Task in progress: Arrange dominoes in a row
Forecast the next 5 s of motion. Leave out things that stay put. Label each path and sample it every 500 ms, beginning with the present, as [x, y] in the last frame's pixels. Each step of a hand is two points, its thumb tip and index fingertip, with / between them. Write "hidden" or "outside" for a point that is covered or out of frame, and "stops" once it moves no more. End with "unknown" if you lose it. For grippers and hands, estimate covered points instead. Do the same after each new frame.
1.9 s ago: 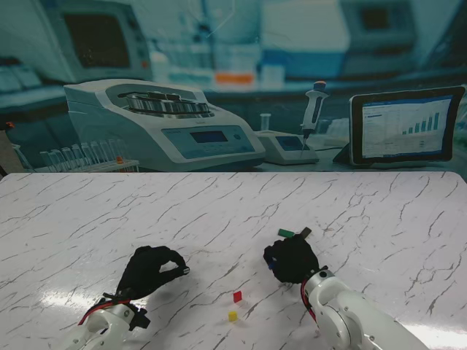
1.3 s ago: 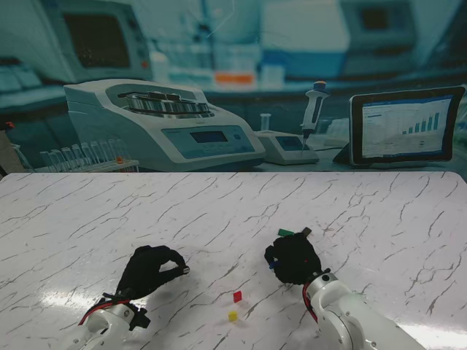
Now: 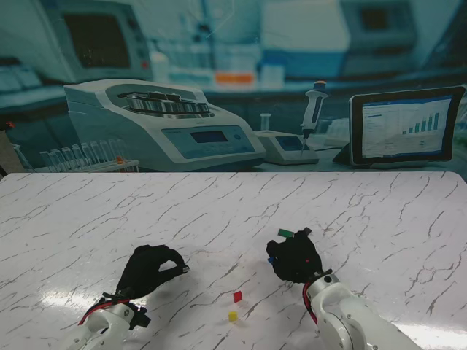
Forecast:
blue domino: [272, 261] [268, 261] [252, 268] [245, 271] [241, 276] stops
right hand: [275, 265]/[271, 254] [271, 265]/[267, 254] [255, 271]/[251, 259] [248, 275]/[244, 262] [245, 280]/[241, 267] [244, 281]/[241, 269] [246, 281]/[242, 270] [247, 282]/[242, 271] [247, 283]/[242, 269] [246, 281]/[241, 267] [246, 281]/[241, 266]

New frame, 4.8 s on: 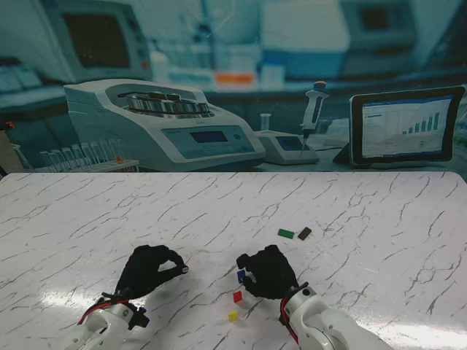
right hand: [246, 281]/[241, 265] [246, 281]/[241, 266] [246, 281]/[241, 267] [246, 280]/[241, 266] [247, 280]/[242, 266] [248, 280]/[242, 265] [254, 274]/[248, 256] [269, 262]/[265, 240] [282, 250]/[279, 228] [285, 244]/[284, 222] [285, 242]/[285, 222]

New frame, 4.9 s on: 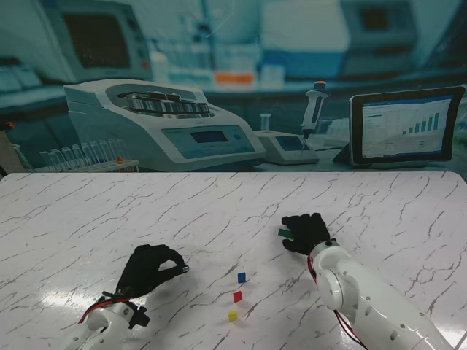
green domino: [286, 233] [286, 234] [285, 235] [286, 237] [287, 241] [287, 243] stops
right hand: [285, 243]/[285, 222] [286, 241]/[285, 225] [287, 240]/[284, 228] [287, 243]/[284, 231] [289, 246]/[284, 234] [290, 248]/[285, 236] [290, 249]/[285, 238] [289, 249]/[284, 238] stops

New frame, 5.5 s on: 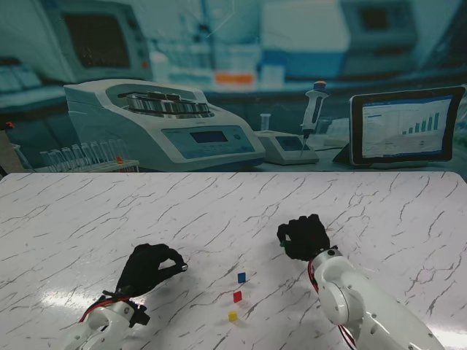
green domino: [285, 244] [283, 242] [276, 244] [261, 251] [249, 257] [246, 258] stops
right hand: [287, 248]/[282, 238] [286, 247]/[282, 234] [279, 249]/[275, 235] [264, 256]/[260, 242] [252, 262]/[247, 248] [249, 263]/[244, 249] [248, 264]/[243, 250] [248, 263]/[243, 251] [249, 262]/[244, 250] [250, 261]/[245, 249] [250, 260]/[246, 246]

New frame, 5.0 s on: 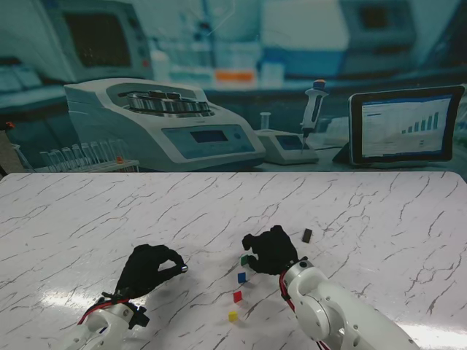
black domino: [307, 236] [307, 236] [307, 236] [307, 236] [307, 236] [309, 238] [311, 242] [314, 244] stops
right hand: [250, 260]/[246, 246] [265, 251]/[261, 236] [289, 250]/[283, 233] [312, 249]/[304, 230] [314, 246]/[304, 230] [314, 245]/[305, 232] [315, 247]/[308, 235] [316, 248]/[310, 237] [317, 250]/[310, 238] stops

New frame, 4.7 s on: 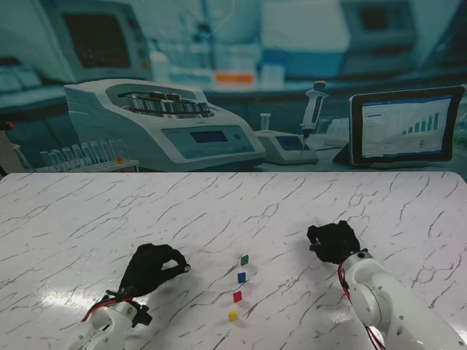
black domino: [316, 247] [314, 246] [314, 246] [315, 247] [315, 247] [315, 247] [315, 246] [313, 244] [306, 241] [294, 239] [270, 237]
right hand: [318, 251]/[312, 240] [315, 250]/[309, 241] [314, 250]/[309, 241] [315, 251]/[310, 241] [316, 251]/[310, 242] [316, 252]/[310, 242] [316, 251]/[311, 241] [314, 248]/[311, 236] [307, 246]/[304, 232] [296, 244]/[292, 229] [273, 242]/[268, 227]

